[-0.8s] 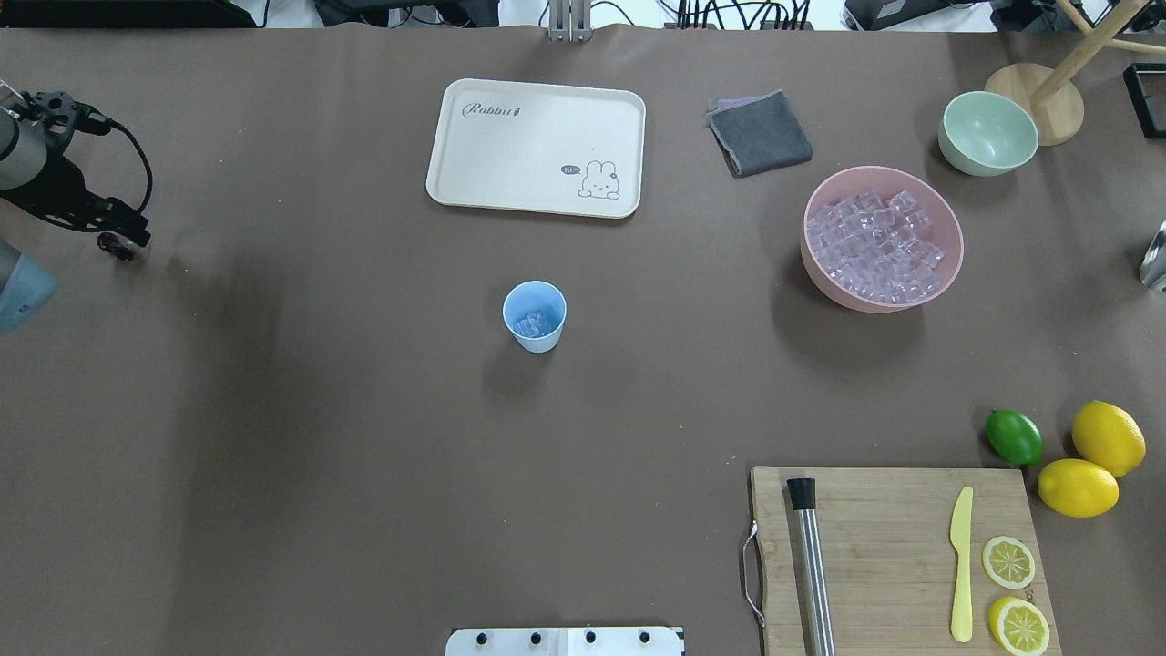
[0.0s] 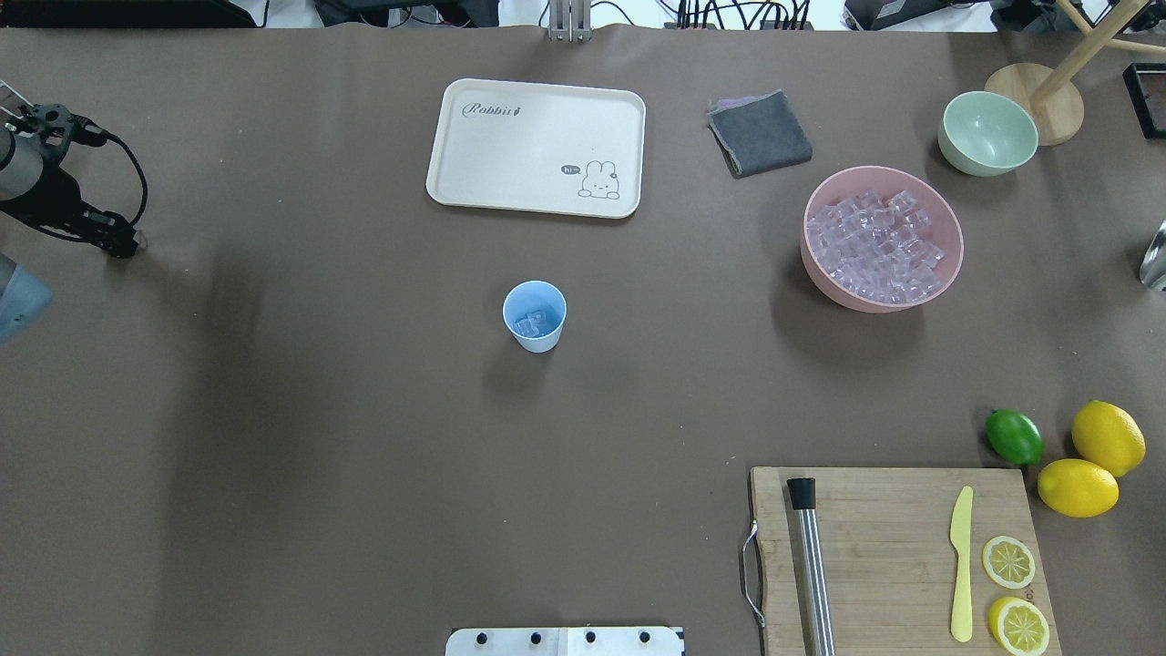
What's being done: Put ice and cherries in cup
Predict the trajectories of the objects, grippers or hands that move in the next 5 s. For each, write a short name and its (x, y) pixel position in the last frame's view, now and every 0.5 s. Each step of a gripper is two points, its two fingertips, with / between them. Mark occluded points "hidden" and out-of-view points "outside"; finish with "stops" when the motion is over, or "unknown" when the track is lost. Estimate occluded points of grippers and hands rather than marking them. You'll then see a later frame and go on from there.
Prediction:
dark cherries: (115, 246) (116, 222) (126, 198) (326, 208) (468, 248) (518, 274) (531, 297) (543, 317) stops
robot's left gripper: (100, 238)/(136, 248) (113, 231)/(130, 236) (151, 179)/(170, 181) (330, 212)/(352, 208) (495, 265)/(519, 256) (513, 280)/(542, 269) (488, 294)/(555, 268) (402, 249)/(471, 228) (94, 127)/(162, 118) outside outside

